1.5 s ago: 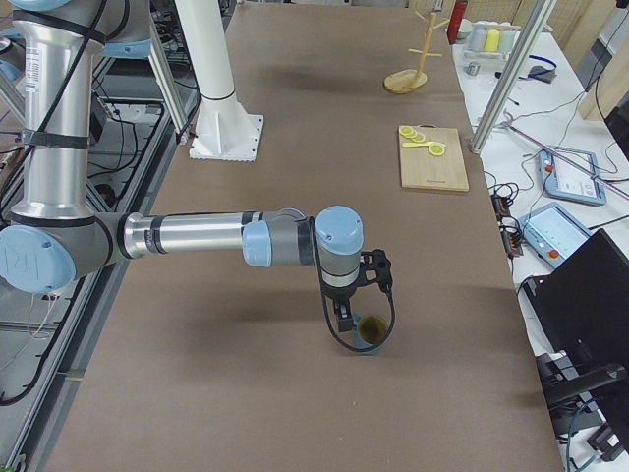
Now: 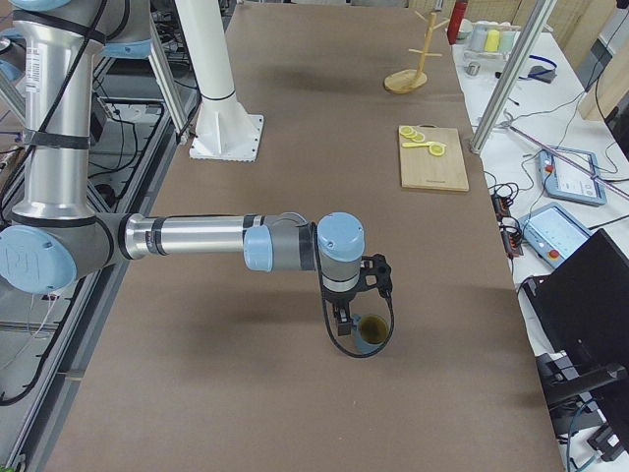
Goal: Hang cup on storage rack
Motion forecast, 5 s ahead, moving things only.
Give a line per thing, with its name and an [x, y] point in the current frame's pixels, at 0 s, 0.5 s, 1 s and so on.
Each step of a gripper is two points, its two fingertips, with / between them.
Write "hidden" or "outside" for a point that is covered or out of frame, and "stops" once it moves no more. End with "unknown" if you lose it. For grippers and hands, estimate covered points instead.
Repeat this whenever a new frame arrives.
blue cup with yellow interior: [371, 334] [371, 334] [371, 334] [371, 334] [371, 334] [371, 331] [371, 286] [371, 242] [366, 202] [350, 168] [335, 134]
robot's right gripper: [336, 294]/[342, 329] [344, 295]/[350, 329] [374, 311]/[381, 347] [368, 325]/[375, 360] [367, 326]/[373, 357] [366, 334]/[371, 360] [373, 342]/[373, 344] [387, 288]/[388, 289] [366, 196]/[366, 197] [343, 144]/[343, 145] [332, 136]/[332, 137]

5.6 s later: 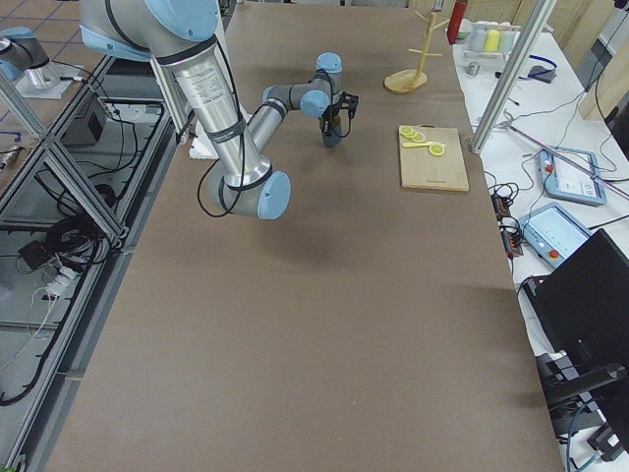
robot's left gripper: [345, 0]/[344, 6] [345, 0]/[344, 6] outside/[347, 5] [356, 2]/[347, 5] [361, 13]/[349, 14] [366, 27]/[352, 27] [364, 53]/[349, 53] [350, 74]/[337, 72] [343, 86]/[328, 84] [333, 106]/[317, 107] [332, 114]/[316, 116]
robot's right gripper: [329, 136]/[329, 137] [328, 134]/[327, 138] [343, 115]/[337, 134] [361, 138]/[359, 159] [369, 175]/[372, 197] [374, 202]/[379, 225] [383, 230]/[390, 254] [385, 239]/[392, 263] [383, 242]/[391, 267] [382, 245]/[389, 270] [381, 249]/[389, 274]

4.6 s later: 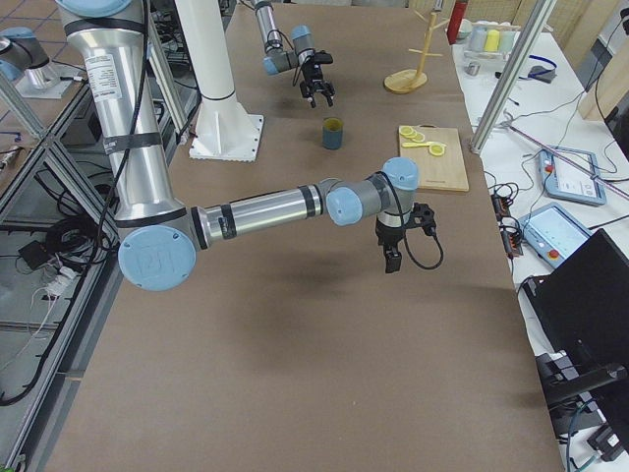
blue cup with yellow interior: [332, 133] [332, 133] [332, 133] [332, 133] [332, 133] [332, 133] [333, 131] [333, 129] [347, 119] [368, 104] [388, 86]
robot's left gripper: [332, 109]/[317, 111] [332, 115]/[315, 117] [334, 118]/[318, 122] [336, 121]/[322, 125] [336, 123]/[324, 126] [335, 124]/[324, 128] [334, 125]/[325, 128] [331, 125]/[327, 126] [344, 113]/[341, 115] [361, 100]/[359, 102] [381, 88]/[381, 87]

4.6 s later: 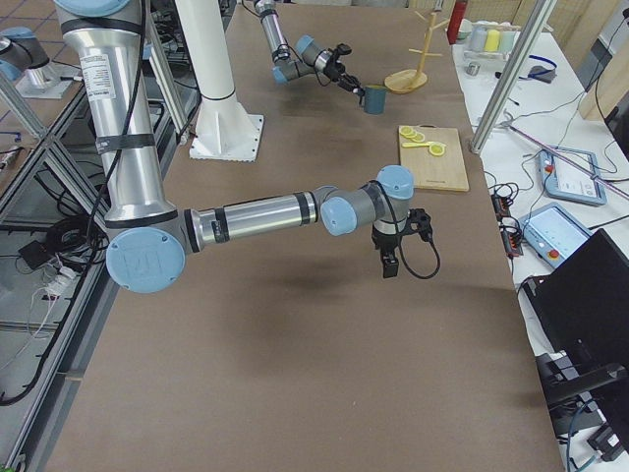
blue cup with yellow interior: [374, 99] [394, 81] [414, 63] [433, 44] [436, 40] [439, 36] [436, 34] [431, 33] stops
robot's left gripper: [366, 97]/[365, 98] [388, 82]/[389, 81] [409, 60]/[411, 56] [421, 46]/[424, 42] [432, 34]/[435, 30] [429, 36]/[432, 31] [421, 37]/[425, 32] [417, 33]/[420, 29] stops
robot's right gripper: [379, 250]/[387, 276] [378, 247]/[385, 275] [380, 248]/[385, 276] [379, 263]/[384, 292] [381, 264]/[386, 294] [382, 262]/[387, 292] stops

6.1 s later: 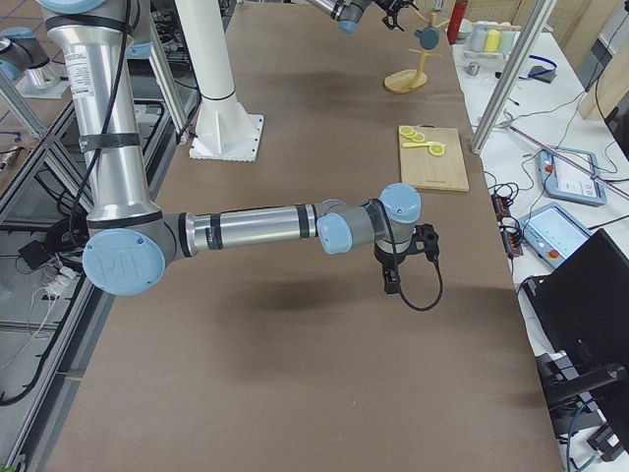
robot's left gripper: [406, 33]/[419, 14] [399, 16]/outside outside outside outside outside outside/[357, 1] [353, 1]/[352, 7] outside/[346, 6] outside/[341, 4] outside/[341, 5]
robot's right gripper: [383, 260]/[388, 289] [383, 260]/[388, 290] [382, 261]/[387, 291] [382, 261]/[387, 291] [380, 263]/[385, 292] [379, 264]/[384, 294] [379, 266]/[383, 296] [378, 267]/[383, 297] [378, 265]/[383, 295] [379, 263]/[385, 293] [376, 272]/[384, 302]

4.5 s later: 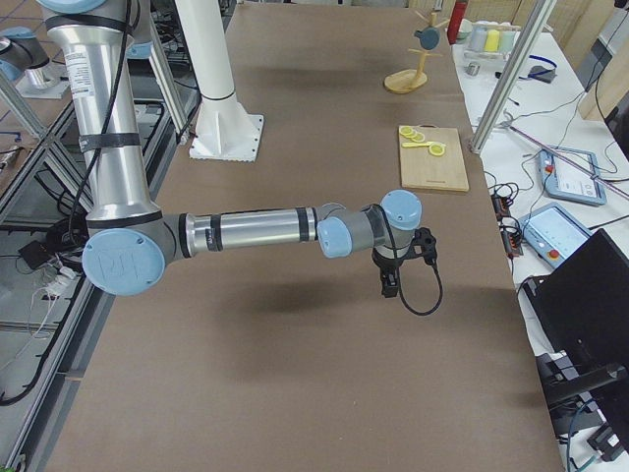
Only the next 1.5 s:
robot's right gripper: [379, 263]/[385, 293] [376, 272]/[384, 303] [377, 275]/[386, 306] [379, 276]/[388, 307]

